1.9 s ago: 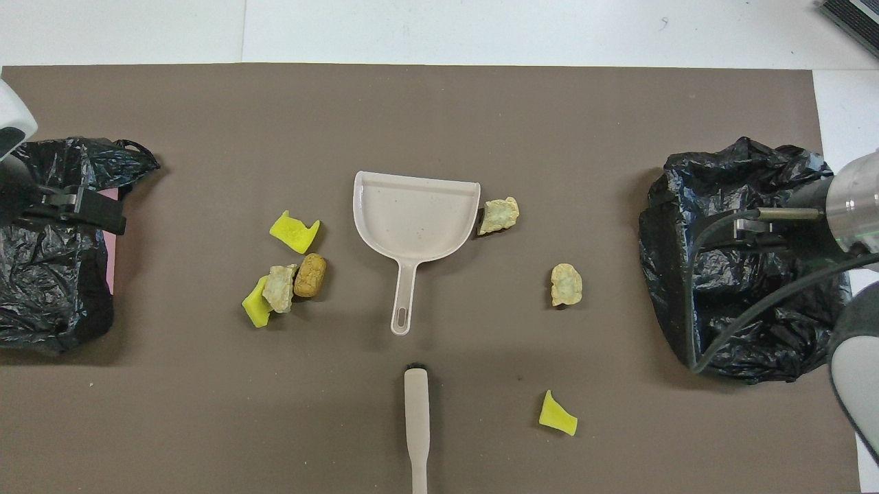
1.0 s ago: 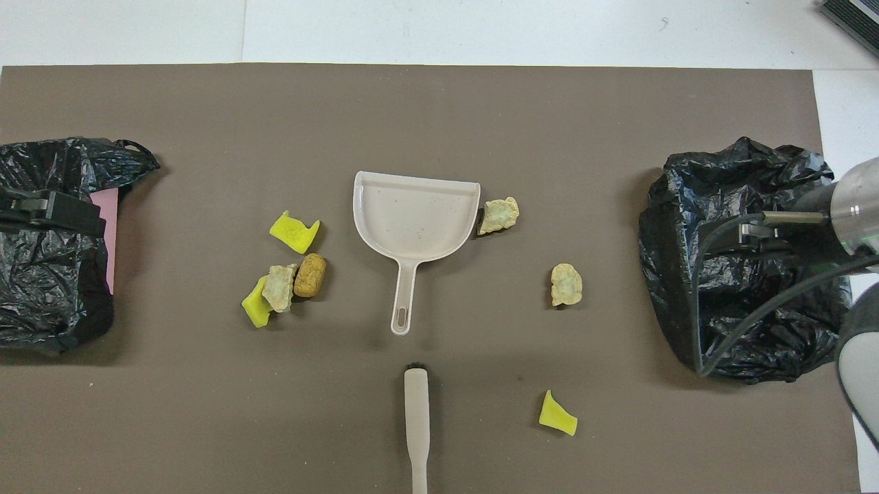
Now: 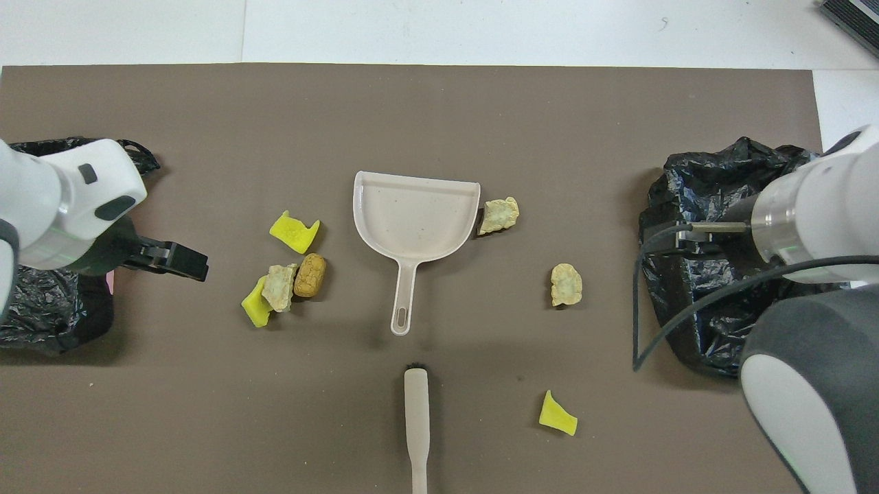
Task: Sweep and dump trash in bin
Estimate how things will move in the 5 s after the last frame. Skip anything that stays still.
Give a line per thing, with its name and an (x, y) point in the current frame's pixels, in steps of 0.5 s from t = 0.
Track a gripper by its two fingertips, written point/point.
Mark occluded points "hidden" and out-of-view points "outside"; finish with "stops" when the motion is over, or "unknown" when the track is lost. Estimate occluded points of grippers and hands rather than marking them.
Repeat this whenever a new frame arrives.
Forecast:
beige dustpan: (415, 226) (415, 226) (415, 226) (415, 226) (415, 226) (415, 226) (412, 215) (400, 204) (402, 191) (421, 219) (418, 248)
beige hand brush: (418, 442) (418, 442) (418, 442) hidden (418, 442) (418, 442) (400, 445) (349, 403) (285, 347) (211, 317) (222, 316)
robot's left gripper: (198, 270)/(136, 261) (294, 331)/(242, 312) (339, 401)/(292, 378) (398, 454)/(348, 431) (438, 483)/(387, 463) (434, 481)/(395, 468) (412, 468)/(398, 465) (358, 422)/(344, 419) (290, 370)/(275, 368) (221, 340)/(206, 342) (217, 346)/(203, 349)
robot's right gripper: (730, 253)/(655, 249) (617, 239)/(551, 233) (499, 255)/(442, 248) (438, 280)/(385, 275) (429, 290)/(385, 287) (417, 290)/(397, 288) (422, 279)/(405, 279) (433, 263)/(417, 269) (467, 231)/(456, 244) (496, 224)/(493, 241) (492, 231)/(493, 248)

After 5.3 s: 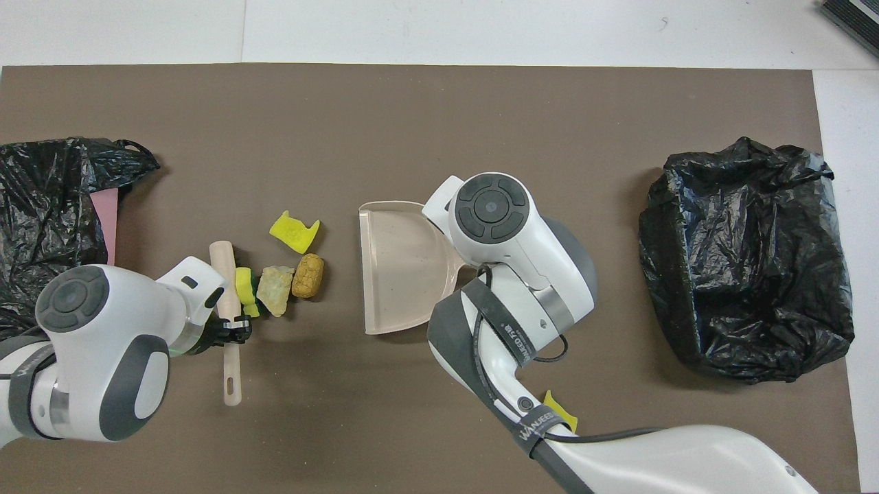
beige hand brush: (229, 316) (278, 308) (333, 317) (360, 312) (338, 300) (305, 294) (333, 304) (345, 307) (318, 294) (319, 308) (337, 340)
notched yellow sponge piece: (294, 232) (317, 232) (365, 234) (391, 235) (381, 235) (365, 240) (367, 240) (396, 250) stops
long yellow sponge piece: (246, 291) (296, 287) (360, 295) (400, 293) stops
striped pastry piece: (275, 290) (321, 284) (382, 288) (428, 289) stops
brown nugget: (308, 276) (348, 268) (396, 259) (435, 251) stops
robot's left gripper: (239, 335)/(225, 338) (286, 328)/(273, 329) (340, 343)/(327, 343) (382, 333)/(369, 333) (333, 320)/(319, 321) (311, 315)/(298, 317) (339, 324)/(326, 325) (357, 331)/(343, 330) (324, 314)/(311, 315) (326, 326)/(312, 326) (349, 365)/(335, 365)

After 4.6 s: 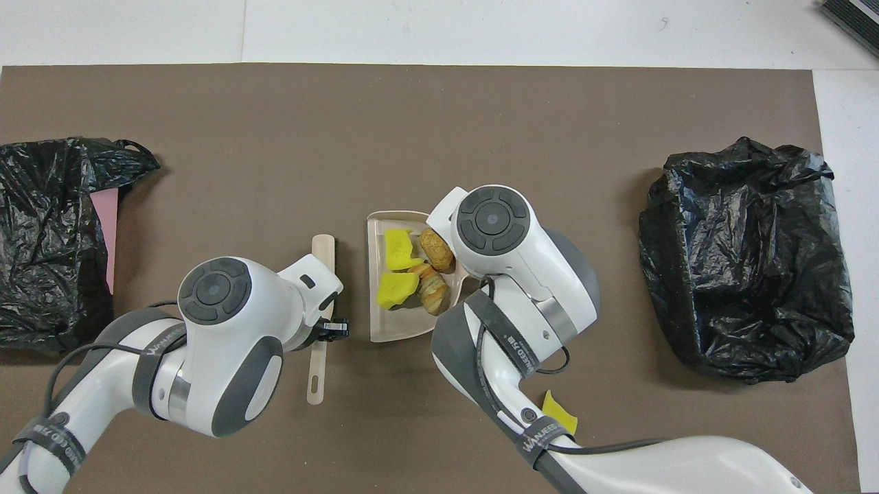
beige dustpan: (420, 274) (420, 274) (420, 274) (424, 271) (467, 252) (616, 222) (773, 226) (796, 239) (803, 252) (812, 252) (808, 237)
beige hand brush: (320, 312) (340, 345) (337, 347) (334, 347) (333, 347) (347, 359) (378, 402) stops
notched yellow sponge piece: (401, 248) (401, 248) (401, 248) (404, 245) (442, 224) (585, 194) (746, 195) (791, 210) (790, 221) (726, 199) (714, 196)
long yellow sponge piece: (397, 288) (397, 288) (397, 288) (400, 285) (440, 269) (587, 246) (741, 248) (768, 251) (761, 258) (711, 241) (702, 239)
striped pastry piece: (431, 288) (431, 288) (431, 288) (434, 285) (476, 267) (626, 244) (776, 254) (802, 266) (794, 271) (739, 247) (727, 248)
brown nugget: (437, 248) (437, 248) (437, 248) (440, 245) (481, 224) (632, 194) (794, 204) (839, 233) (830, 240) (756, 215) hidden
robot's left gripper: (329, 332)/(315, 333) (349, 367)/(335, 367) (344, 367)/(330, 368) (343, 367)/(328, 367) (340, 366)/(326, 367) (358, 380)/(344, 381) (390, 423)/(376, 424) (399, 405)/(360, 409) (351, 327)/(298, 330) (285, 259)/(229, 262) (203, 226)/(143, 229)
robot's right gripper: (490, 256)/(492, 273) (490, 256)/(491, 273) (490, 256)/(491, 273) (490, 256)/(491, 273) (535, 231)/(537, 249) (719, 202)/(721, 223) outside outside outside outside outside

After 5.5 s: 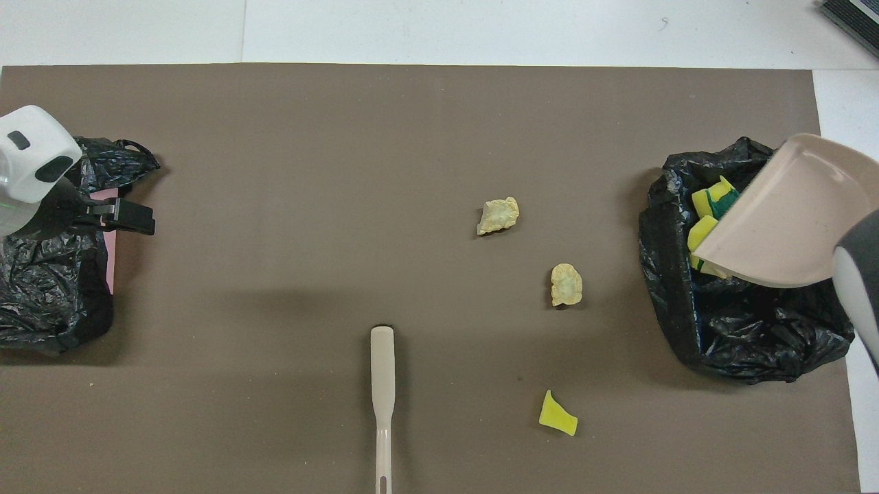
beige dustpan: (802, 222) (666, 183) (530, 155) (456, 169) (392, 185) (384, 202) (385, 203) (385, 203) (385, 203) (385, 203) (378, 198)
robot's left gripper: (146, 225)/(80, 226) (129, 225)/(60, 225) (130, 226)/(61, 226) (128, 235)/(58, 235) (125, 236)/(54, 235) (127, 230)/(57, 229) (140, 230)/(71, 227) (235, 223)/(175, 212) (330, 221)/(275, 213) (387, 254)/(336, 247) (382, 261)/(359, 258)
robot's right gripper: outside (747, 213)/(727, 229) (578, 224)/(559, 233) (455, 236)/(437, 239) (397, 250)/(380, 250) (387, 264)/(370, 263) (405, 250)/(357, 247) (407, 327)/(348, 328) (408, 421)/(354, 423) (409, 447)/(365, 448) (391, 453)/(376, 453)

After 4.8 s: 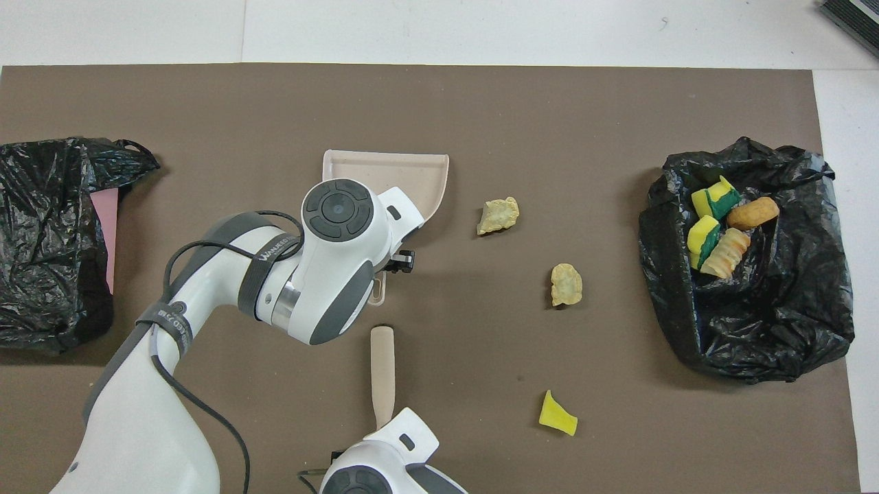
beige dustpan: (385, 203) (368, 190) (327, 173) (284, 181) (265, 210) (274, 248) (294, 275) (330, 288) (354, 291) (354, 280) (357, 275)
beige hand brush: (383, 403) (387, 408) (440, 420) (508, 446) (541, 468) (543, 465) (531, 422) (520, 329) (503, 270) hidden (595, 252)
oval pale food scrap: (566, 284) (566, 284) (566, 284) (566, 284) (566, 284) (566, 284) (566, 283) (563, 256) (567, 224) hidden (563, 228)
triangular yellow sponge piece: (556, 414) (556, 414) (556, 414) (556, 414) (556, 414) (552, 409) (529, 380) (511, 302) (493, 244) (516, 239) (526, 248)
robot's left gripper: (394, 265)/(353, 260) (366, 252)/(349, 250) (289, 233)/(272, 227) (214, 236)/(201, 223) (177, 235)/(173, 217) (181, 241)/(185, 223) (207, 267)/(211, 250) (251, 286)/(253, 269) (277, 298)/(277, 281) stops
robot's right gripper: (398, 453)/(370, 452) (389, 458)/(374, 457) (434, 472)/(419, 467) outside/(477, 489) outside outside (500, 464)/(490, 452) (491, 368)/(482, 357) (475, 308)/(465, 298) (525, 294)/(511, 287) (599, 296)/(584, 293)

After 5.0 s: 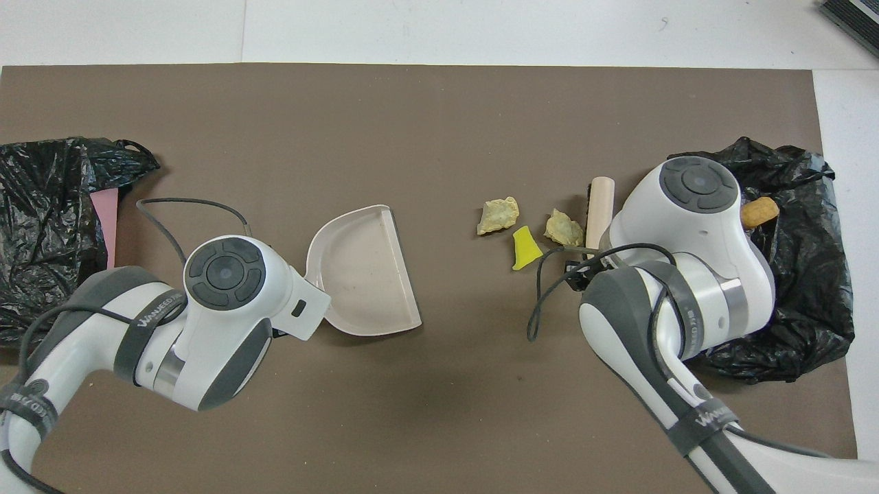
beige dustpan: (357, 274) (357, 276) (357, 276) (353, 274) (346, 271) (344, 268) (342, 265) (342, 265) (344, 265) (337, 260) (306, 240)
beige hand brush: (595, 252) (584, 271) (496, 272) (436, 309) (409, 330) (442, 272) (473, 218) (451, 252) (395, 306) (416, 305) (449, 320)
jagged pale food scrap: (499, 215) (499, 215) (441, 201) (426, 195) (426, 195) (426, 195) (425, 195) (405, 211) (348, 249) (349, 244) (316, 224)
oval pale food scrap: (563, 228) (552, 228) (471, 220) (428, 235) (424, 242) (424, 242) (424, 242) (413, 246) (358, 277) (357, 274) (327, 261)
triangular yellow sponge piece: (526, 248) (526, 248) (469, 254) (412, 276) (387, 287) (395, 285) (403, 284) (409, 275) (347, 306) (341, 302) (310, 284)
robot's left gripper: (283, 301)/(278, 284) (284, 306)/(279, 289) (284, 306)/(279, 290) (282, 305)/(277, 288) (271, 298)/(267, 282) (268, 298)/(264, 282) (271, 304)/(264, 289) (277, 309)/(268, 294) (277, 304)/(270, 289) (267, 293)/(262, 278) (222, 264)/(217, 247)
robot's right gripper: (601, 296)/(586, 294) (594, 313)/(580, 313) (507, 313)/(493, 314) (435, 365)/(420, 365) (414, 387)/(399, 387) (461, 321)/(446, 323) (494, 256)/(480, 260) (473, 288)/(460, 293) (421, 349)/(407, 355) (444, 346)/(429, 350) (466, 380)/(449, 382)

